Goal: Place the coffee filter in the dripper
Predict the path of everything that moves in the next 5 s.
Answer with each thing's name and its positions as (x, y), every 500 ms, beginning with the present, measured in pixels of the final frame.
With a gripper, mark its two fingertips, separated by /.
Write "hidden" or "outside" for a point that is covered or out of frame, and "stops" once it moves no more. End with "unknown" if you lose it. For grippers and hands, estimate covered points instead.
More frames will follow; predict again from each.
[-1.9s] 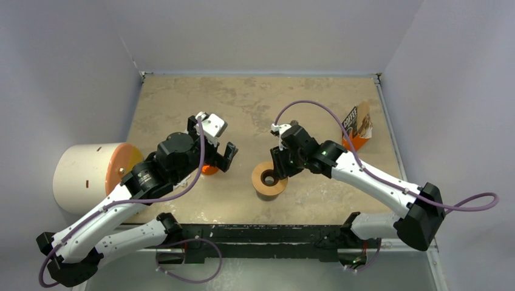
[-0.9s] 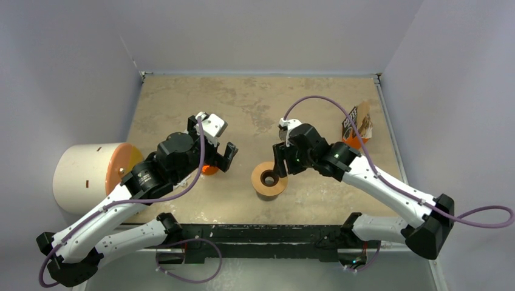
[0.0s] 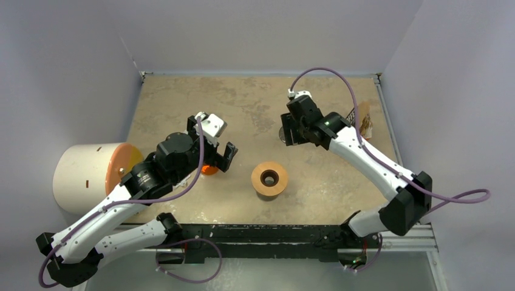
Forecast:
ribbed glass dripper cone: (291, 133) (291, 133) (291, 133) (291, 133) (291, 133) (291, 133) (291, 133) (291, 133) (292, 125) (290, 119) (283, 128)
robot's left gripper: (213, 131)/(237, 149) (213, 131)/(237, 149) (213, 131)/(237, 149) (213, 131)/(237, 149) (214, 131)/(237, 149) (214, 131)/(237, 149) (214, 132)/(238, 149) (214, 132)/(238, 149) (215, 132)/(238, 149) (222, 138)/(245, 152) (241, 145)/(261, 154)
robot's right gripper: (290, 138)/(308, 134) (286, 129)/(306, 127) (287, 122)/(304, 121) (287, 124)/(301, 124) (289, 124)/(300, 123) (291, 124)/(299, 123) (291, 124)/(299, 123) (291, 124)/(298, 123) (293, 118)/(300, 117) (297, 106)/(305, 106) (295, 123)/(301, 124)

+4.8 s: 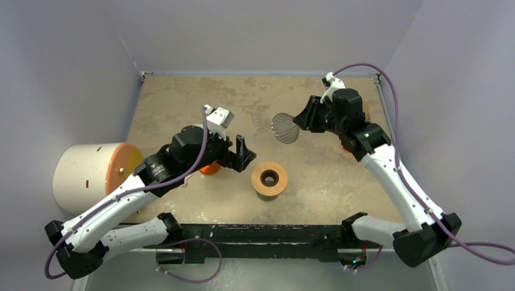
ribbed glass dripper cone: (286, 128) (278, 129) (271, 130) (266, 134) (266, 135) (264, 135) (262, 134) (262, 138) (260, 138) (257, 143) (257, 155)
robot's left gripper: (234, 143)/(255, 154) (252, 143)/(268, 148) (259, 140)/(265, 139) (262, 140)/(264, 140) (258, 138)/(259, 138) (257, 137)/(258, 138) (257, 136)/(257, 136) (257, 138)/(257, 138) (253, 142)/(253, 142) (257, 152)/(258, 152) (252, 162)/(253, 164)
robot's right gripper: (296, 119)/(302, 119) (291, 126)/(296, 126) (287, 123)/(290, 123) (283, 127)/(285, 127) (284, 127)/(286, 128) (281, 128)/(282, 129) (279, 128)/(280, 129) (278, 128)/(282, 130) (287, 129)/(299, 129) (290, 129)/(309, 128) (286, 130)/(304, 127)

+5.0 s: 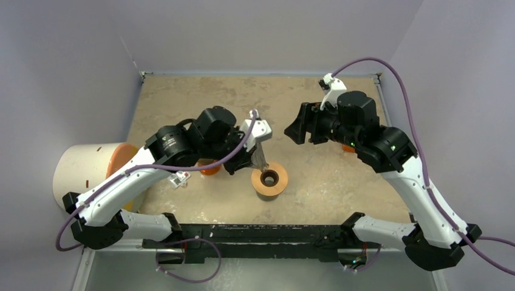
ribbed glass dripper cone: (257, 155) (260, 155) (261, 155) (262, 156) (264, 158) (266, 160) (269, 159) (273, 155) (275, 154) (270, 157) (268, 157)
robot's left gripper: (252, 163)/(253, 164) (254, 169)/(255, 170) (253, 172)/(253, 173) (255, 170)/(254, 171) (256, 173)/(255, 174) (257, 175)/(257, 176) (262, 168)/(256, 180) (260, 146)/(262, 169) (253, 142)/(265, 150) (255, 152)/(262, 153) (255, 158)/(257, 158)
robot's right gripper: (286, 130)/(304, 127) (270, 136)/(283, 133) (268, 138)/(278, 136) (268, 146)/(277, 144) (273, 151)/(277, 150) (275, 152)/(275, 152) (277, 151)/(277, 151) (288, 147)/(288, 147) (289, 147)/(289, 147) (283, 148)/(283, 148) (282, 151)/(282, 151)

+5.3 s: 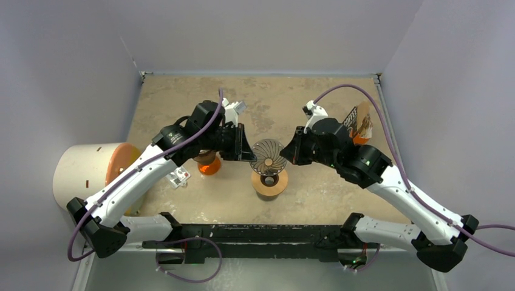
ribbed glass dripper cone: (268, 157) (269, 162) (269, 167) (270, 171) stops
robot's left gripper: (255, 159)/(256, 159) (256, 164)/(257, 164) (257, 170)/(258, 170) (256, 172)/(258, 172) stops
robot's right gripper: (282, 152)/(282, 152) (283, 156)/(283, 156) (284, 163)/(284, 163) (283, 166)/(283, 166) (283, 168)/(283, 168) stops

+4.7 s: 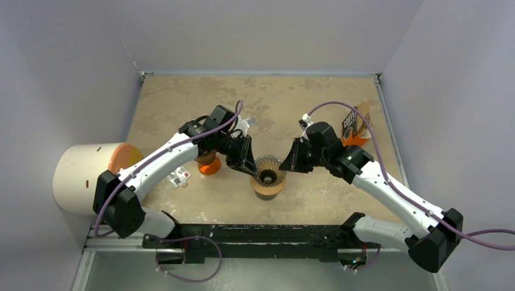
robot's left gripper: (257, 174)/(258, 174) (257, 174)/(259, 174) (256, 173)/(260, 173) (254, 169)/(262, 169) (250, 159)/(259, 162) (237, 145)/(249, 152) (214, 130)/(231, 138) (208, 132)/(227, 141) stops
robot's right gripper: (280, 169)/(280, 169) (280, 169)/(280, 169) (277, 172)/(280, 173) (278, 172)/(285, 172) (282, 153)/(294, 153) (310, 129)/(326, 128) (341, 116)/(361, 116) (358, 106)/(376, 109) (361, 108)/(376, 113) (364, 110)/(369, 112) (365, 111)/(365, 111)

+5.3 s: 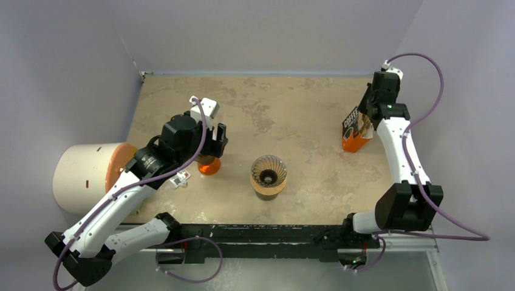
brown paper coffee filter: (363, 113) (359, 105) (345, 94) (292, 111) (277, 133) (270, 156) (261, 179) (249, 197) (247, 200) stops
robot's left gripper: (208, 132)/(227, 139) (208, 132)/(227, 139) (207, 131)/(228, 140) (217, 134)/(237, 143) (239, 144)/(253, 153) (236, 149)/(246, 162) (229, 156)/(239, 171) (238, 172)/(243, 185) (242, 172)/(246, 184) stops
robot's right gripper: (367, 107)/(367, 107) (367, 98)/(367, 98) (347, 91)/(347, 91) (303, 111)/(303, 111) (294, 130)/(294, 130) (292, 151)/(292, 151) (271, 179)/(271, 179) (258, 190)/(258, 190) (256, 194)/(256, 194) stops

